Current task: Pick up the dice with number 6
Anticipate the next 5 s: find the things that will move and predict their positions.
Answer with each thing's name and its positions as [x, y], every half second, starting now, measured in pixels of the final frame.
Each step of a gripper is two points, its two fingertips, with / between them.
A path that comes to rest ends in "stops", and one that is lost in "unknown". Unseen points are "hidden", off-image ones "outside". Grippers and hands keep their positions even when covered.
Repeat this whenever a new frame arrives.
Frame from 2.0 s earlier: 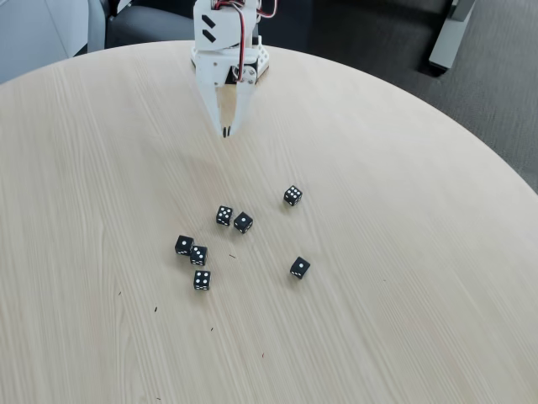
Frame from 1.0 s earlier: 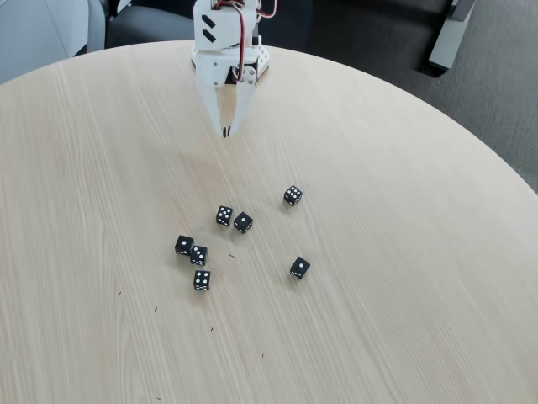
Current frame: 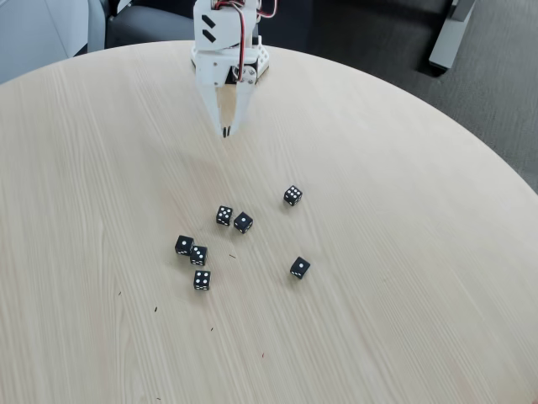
white robot gripper: [224, 136]/[229, 136] [224, 135]/[234, 135] [240, 154]/[255, 164] [256, 173]/[277, 194] [269, 186]/[293, 215] [281, 190]/[306, 217] [292, 187]/[323, 211] [285, 190]/[309, 218] [283, 190]/[301, 211] [283, 190]/[295, 203] [285, 188]/[297, 200]

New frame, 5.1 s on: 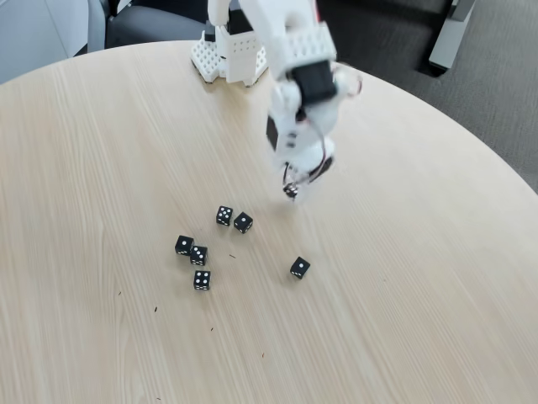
black die with six pips on top: [292, 190] [313, 104] [277, 118] [248, 131] stops
white robot gripper: [286, 188]/[298, 199] [303, 109]/[324, 109] [267, 124]/[288, 123] [239, 137]/[258, 135] stops

